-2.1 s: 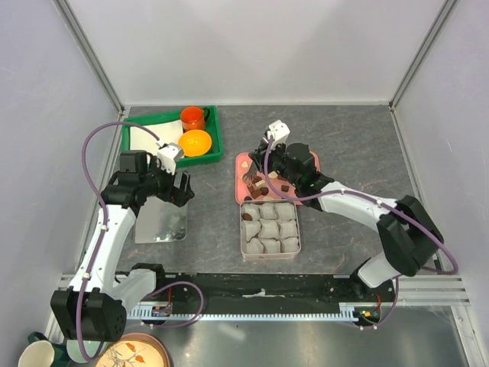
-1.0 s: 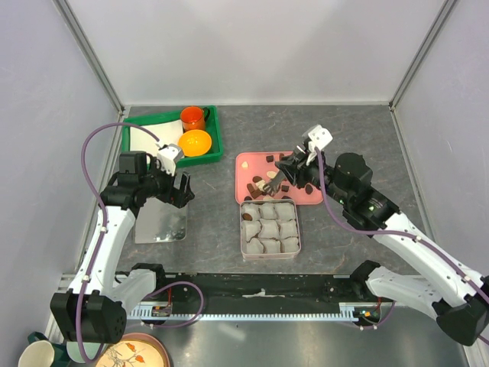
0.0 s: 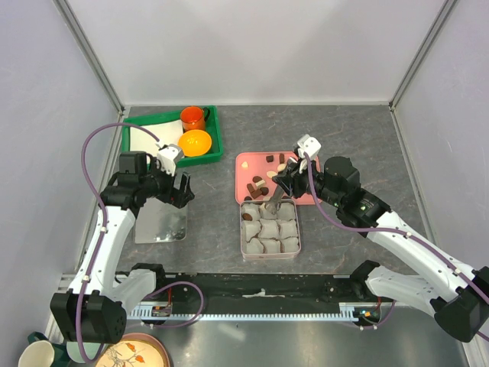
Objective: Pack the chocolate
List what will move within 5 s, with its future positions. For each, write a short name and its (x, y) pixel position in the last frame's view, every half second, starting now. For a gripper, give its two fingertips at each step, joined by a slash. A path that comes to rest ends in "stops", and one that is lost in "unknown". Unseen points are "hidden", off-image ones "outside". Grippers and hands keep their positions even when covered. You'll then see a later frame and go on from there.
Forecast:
metal tongs: (280, 190) (276, 178) (273, 165) (271, 154) (272, 153) (272, 153) (270, 152) (269, 153) (274, 149) (289, 162) (290, 176)
white round chocolate: (272, 174) (272, 174) (272, 174) (272, 174) (272, 174) (272, 174) (272, 175) (270, 178) (272, 173) (282, 187) (285, 203)
robot's right gripper: (273, 177)/(278, 173) (273, 178)/(279, 172) (271, 155)/(276, 152) (266, 145)/(270, 143) (267, 140)/(276, 136) (266, 140)/(275, 136) (260, 140)/(268, 136) (257, 142)/(262, 140) (267, 132)/(273, 129) (283, 156)/(289, 152) (282, 165)/(287, 162)

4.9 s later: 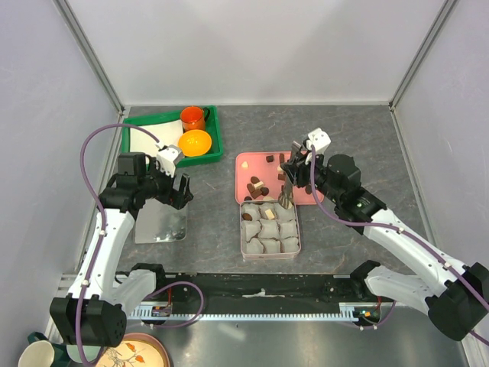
metal tongs: (290, 176) (290, 177) (290, 172) (280, 155) (275, 152) (275, 157) (278, 164) (281, 170) (282, 174) (283, 177) (283, 179)
robot's right gripper: (282, 164)/(288, 161) (281, 166)/(288, 162) (283, 164)/(287, 162) (274, 136)/(278, 134) (267, 142)/(271, 141) (269, 149)/(273, 148) (272, 156)/(276, 154) (274, 162)/(279, 160) (276, 167)/(281, 165) (277, 173)/(282, 170) (276, 176)/(280, 174)

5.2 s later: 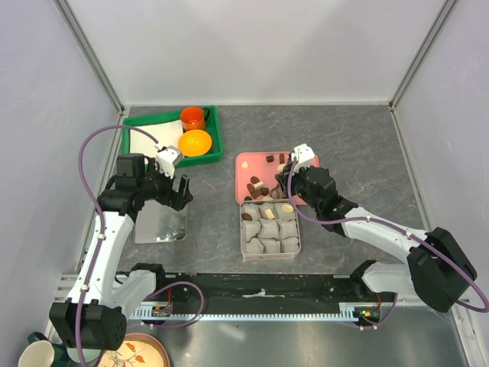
metal tongs: (283, 179) (275, 166) (272, 148) (271, 143) (271, 142) (269, 141) (267, 138) (266, 136) stops
robot's right gripper: (276, 176)/(280, 174) (269, 167)/(273, 165) (266, 138)/(270, 137) (267, 137)/(275, 134) (267, 138)/(279, 134) (264, 136)/(276, 133) (260, 134)/(270, 131) (259, 134)/(265, 132) (262, 132)/(268, 129) (260, 120)/(266, 118) (256, 124)/(266, 121)

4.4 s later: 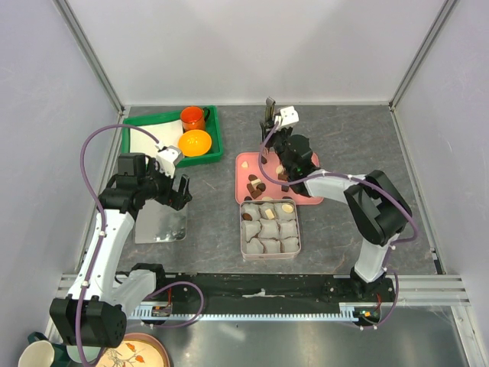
metal tongs: (267, 130) (266, 132) (265, 135) (265, 139) (260, 165) (250, 197) (244, 205) (245, 204) (241, 199) (229, 190) (227, 187)
dark square chocolate: (264, 160) (263, 160) (263, 160) (262, 163) (258, 187) (253, 220) (249, 229) (247, 232) stops
robot's left gripper: (170, 185)/(191, 197) (169, 185)/(189, 196) (168, 185)/(189, 196) (168, 185)/(189, 196) (169, 186)/(189, 198) (168, 186)/(189, 198) (169, 186)/(189, 198) (170, 186)/(190, 198) (201, 162)/(219, 178) (218, 157)/(236, 174) (216, 151)/(235, 169)
robot's right gripper: (262, 121)/(267, 119) (256, 123)/(266, 121) (258, 131)/(267, 129) (260, 127)/(264, 125) (249, 167)/(253, 163) (240, 204)/(243, 199) (234, 203)/(237, 199) (234, 204)/(239, 197) (233, 197)/(237, 191) (223, 195)/(226, 189) (220, 189)/(223, 184)

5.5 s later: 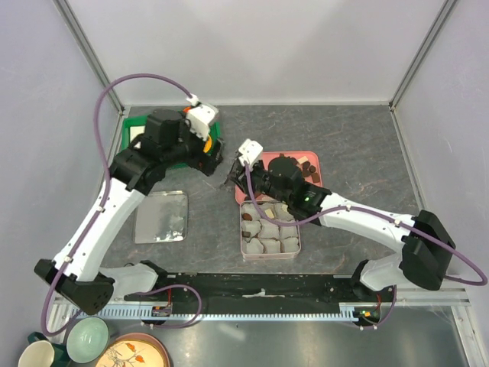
metal tongs: (233, 175) (288, 133) (291, 136) (287, 138) (285, 134) (284, 132) (281, 134) (282, 133) (282, 135) (278, 139) (279, 144)
brown rectangular chocolate: (281, 158) (281, 158) (281, 158) (281, 158) (281, 158) (281, 158) (279, 159) (278, 159) (276, 159) (272, 161) (269, 165)
robot's left gripper: (198, 140)/(221, 157) (169, 147)/(193, 157) (176, 160)/(197, 170) (175, 159)/(197, 170) (175, 159)/(196, 169) (175, 160)/(197, 171) (175, 161)/(196, 172) (174, 163)/(196, 174) stops
robot's right gripper: (229, 174)/(232, 171) (287, 127)/(291, 125) (292, 130)/(296, 130) (285, 131)/(296, 130) (282, 130)/(291, 128) (281, 128)/(291, 127) (278, 131)/(289, 131) (283, 127)/(294, 129) (281, 132)/(291, 134) (279, 134)/(284, 135) (274, 129)/(280, 128)

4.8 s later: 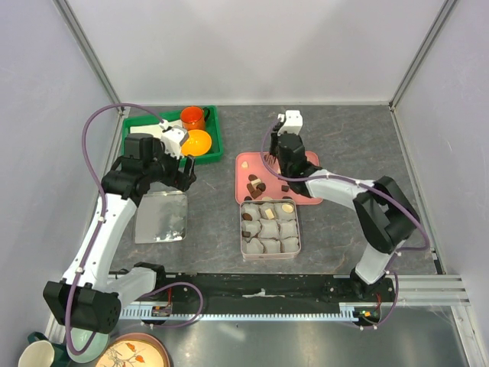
metal tongs: (276, 141) (281, 147) (285, 174) (281, 196) (278, 200) (284, 163) (289, 147) (293, 143) (291, 144) (293, 146) (295, 148)
brown rectangular chocolate: (270, 161) (268, 170) (272, 198) (271, 224) (270, 233) stops
robot's right gripper: (274, 134)/(279, 134) (277, 137)/(282, 135) (282, 174)/(286, 171) (274, 197)/(278, 193) (271, 201)/(277, 195) (279, 164)/(283, 162) (290, 141)/(293, 140) (293, 133)/(301, 133) (290, 135)/(303, 134) (290, 137)/(299, 136) (294, 144)/(301, 143)

